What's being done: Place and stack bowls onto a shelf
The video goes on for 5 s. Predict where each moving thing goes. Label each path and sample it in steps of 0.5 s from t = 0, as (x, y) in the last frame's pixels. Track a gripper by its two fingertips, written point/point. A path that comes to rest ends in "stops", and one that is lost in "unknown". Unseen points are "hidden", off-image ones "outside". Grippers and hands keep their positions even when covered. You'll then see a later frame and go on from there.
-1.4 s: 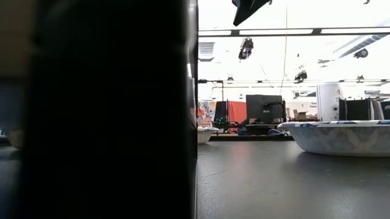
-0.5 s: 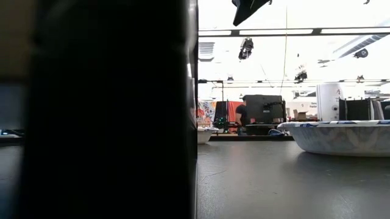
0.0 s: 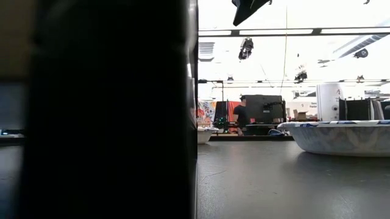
black robot gripper: (236, 26)/(234, 24) (236, 26)/(234, 24) (236, 26)/(234, 24) (236, 26)/(234, 24) (236, 26)/(234, 24) (236, 26)/(234, 24) (236, 26)/(234, 24) (236, 26)/(234, 24) (219, 14)/(218, 12) (211, 7)/(210, 5) (213, 9)/(212, 7)

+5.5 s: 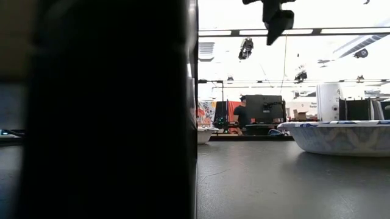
blue-patterned paper bowl: (355, 137) (355, 137) (355, 137) (355, 137) (355, 137) (356, 137) (346, 122) (306, 55) (272, 13) (260, 5) (252, 2)
black robot gripper: (270, 45)/(268, 44) (318, 80)/(316, 80) (328, 98)/(326, 98) (338, 116)/(335, 116) (343, 132)/(338, 128) (353, 141)/(344, 135) (357, 143)/(352, 137) outside outside outside outside

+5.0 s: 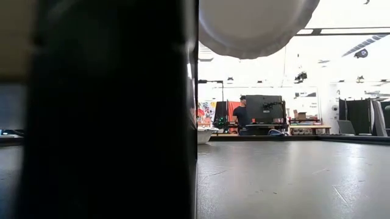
blue-patterned paper bowl: (252, 2) (261, 3) (256, 1) (235, 7) (216, 25) hidden hidden hidden hidden hidden hidden

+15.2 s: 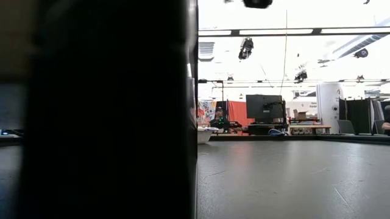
black robot gripper: outside (341, 19)/(324, 10) outside outside outside outside outside outside outside outside (220, 10)/(222, 7)

